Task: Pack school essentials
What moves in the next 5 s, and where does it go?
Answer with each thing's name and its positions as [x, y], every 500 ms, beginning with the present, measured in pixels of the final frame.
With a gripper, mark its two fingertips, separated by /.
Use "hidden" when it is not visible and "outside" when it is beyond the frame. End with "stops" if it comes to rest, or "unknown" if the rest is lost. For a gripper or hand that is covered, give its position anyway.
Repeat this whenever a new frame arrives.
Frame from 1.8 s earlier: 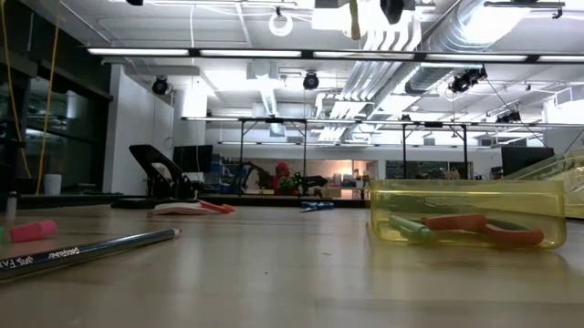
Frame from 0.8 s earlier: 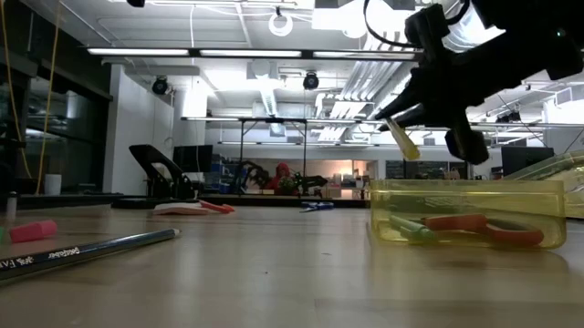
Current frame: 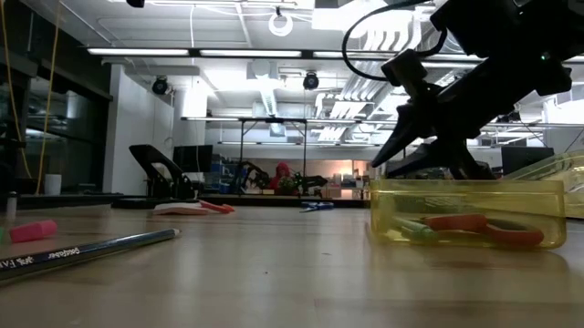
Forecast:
red highlighter: [212, 206] [212, 206] [212, 206] [212, 206] [212, 206] [212, 206] [212, 206] [212, 206] [213, 192] [221, 120] [229, 48]
robot's left gripper: outside outside outside outside outside [226, 77]/[234, 64] [228, 169]/[236, 165] [222, 192]/[228, 192] [215, 198]/[219, 199] [216, 197]/[218, 198] [233, 111]/[235, 108]
robot's right gripper: [374, 168]/[380, 177] [369, 139]/[381, 159] [362, 1]/[362, 20] outside outside outside outside outside outside/[361, 3] stops

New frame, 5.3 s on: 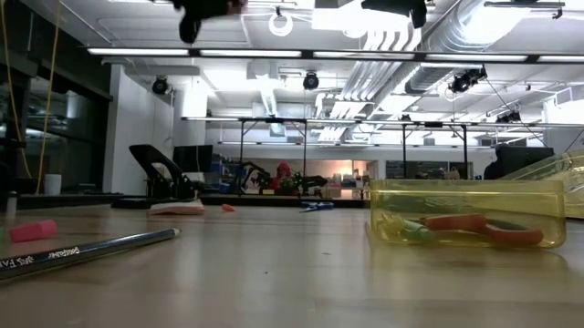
red highlighter: [234, 5] hidden hidden hidden [277, 1] [280, 0] [283, 0] [285, 1] hidden [332, 1] hidden
robot's right gripper: outside/[361, 4] outside/[361, 2] outside outside/[304, 2] outside/[290, 7] outside outside outside outside outside outside

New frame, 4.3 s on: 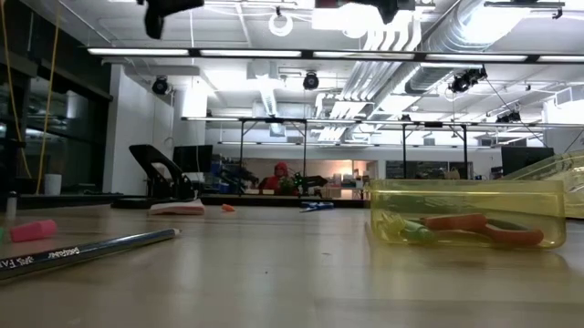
red highlighter: [332, 1] hidden hidden [449, 78] [472, 159] [469, 185] [466, 211] [464, 232] stops
robot's right gripper: outside outside outside [453, 85]/[453, 85] [474, 161]/[474, 161] [480, 183]/[480, 183] [479, 182]/[475, 187] [450, 142]/[439, 153] [348, 5]/[347, 20] [316, 2]/[316, 19] outside

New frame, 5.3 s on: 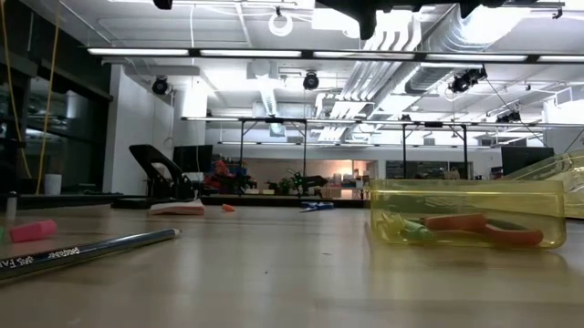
dark pencil with pink eraser: [73, 255] [73, 255] [73, 255] [92, 252] [172, 240] [177, 216] [166, 126] [155, 36] hidden [185, 1] [212, 3]
pink eraser cap: [33, 231] [33, 231] [33, 231] [30, 231] [19, 231] stops
robot's left gripper: outside outside [151, 100]/[168, 63] [162, 209]/[193, 190] [161, 216]/[184, 209] [168, 220]/[172, 223] [165, 222]/[164, 222] [159, 97]/[159, 97] outside outside outside
robot's right gripper: outside outside outside/[317, 9] [318, 3]/[318, 17] [320, 11]/[319, 24] [320, 13]/[320, 26] [322, 19]/[321, 33] [321, 15]/[320, 29] [320, 8]/[319, 23] outside outside

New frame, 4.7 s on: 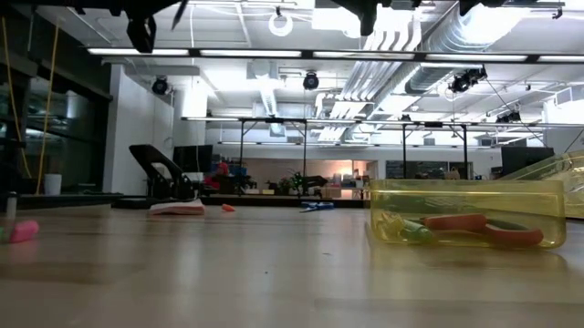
dark pencil with pink eraser: [185, 1] [229, 5] [264, 5] [298, 5] [214, 160] [177, 220] [170, 216] [167, 215] [167, 215] [169, 215] [188, 128]
robot's left gripper: outside outside outside outside outside outside [242, 67]/[244, 60] [230, 168]/[238, 166] [232, 206]/[241, 207] [235, 206]/[236, 206] [244, 107]/[244, 107]
robot's right gripper: outside outside outside outside outside outside outside [326, 1]/[326, 1] stops

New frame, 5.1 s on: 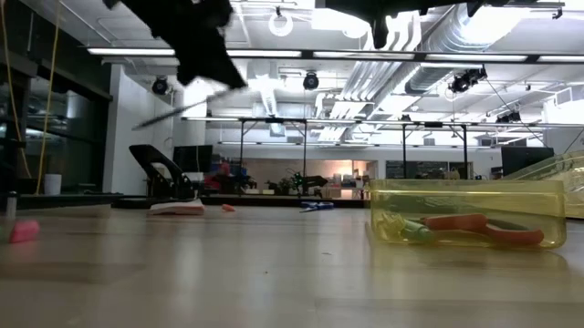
dark pencil with pink eraser: [193, 106] [201, 14] [225, 16] [268, 13] [293, 16] [301, 12] [354, 21] [376, 25] [409, 92] [433, 161] [436, 202]
robot's left gripper: [245, 72]/[245, 72] outside outside outside outside outside outside outside outside stops
robot's right gripper: [326, 3]/[326, 3] [326, 3]/[326, 3] [310, 8]/[311, 17] outside/[288, 16] outside/[288, 10] [289, 2]/[289, 4] [344, 11]/[344, 11] [369, 15]/[369, 15] [380, 90]/[380, 90] [407, 159]/[407, 159] [409, 190]/[411, 192]

